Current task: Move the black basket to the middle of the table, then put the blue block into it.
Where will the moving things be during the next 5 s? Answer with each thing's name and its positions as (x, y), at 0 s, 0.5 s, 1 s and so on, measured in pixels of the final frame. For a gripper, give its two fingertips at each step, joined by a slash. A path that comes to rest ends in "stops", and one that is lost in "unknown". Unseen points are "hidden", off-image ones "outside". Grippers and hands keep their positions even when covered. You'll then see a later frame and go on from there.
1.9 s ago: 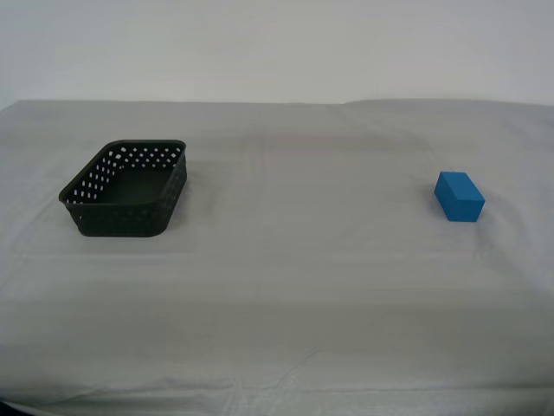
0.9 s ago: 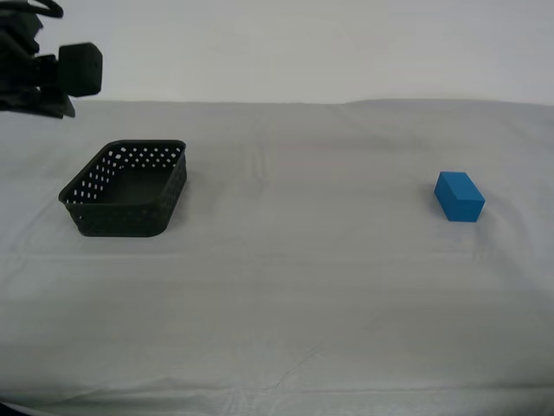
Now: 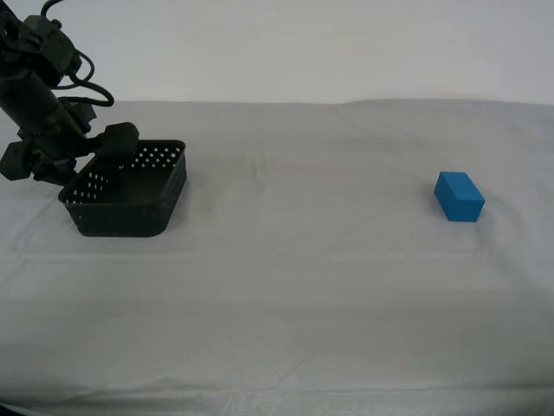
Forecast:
black perforated basket: (126, 187) (116, 188) (164, 165) (222, 157) (280, 150) (285, 164) (290, 178) stops
left gripper: (93, 183)/(79, 187) (81, 190)/(75, 191) (134, 167)/(128, 169) (192, 159)/(186, 161) (250, 152)/(244, 153) (256, 113)/(240, 114) (262, 75)/(235, 76) outside outside outside outside
right gripper: outside outside outside outside outside outside outside outside (467, 137)/(508, 148) (436, 183)/(478, 192) (438, 187)/(469, 190)

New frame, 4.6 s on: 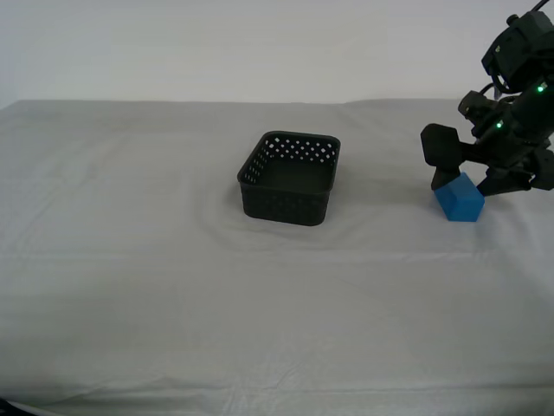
blue block: (459, 197) (455, 192) (398, 188) (340, 185) (293, 182) stops
right gripper: (432, 189)/(474, 197) (439, 186)/(468, 188) (383, 155)/(415, 157) (328, 123)/(362, 126) (283, 97)/(320, 101) stops

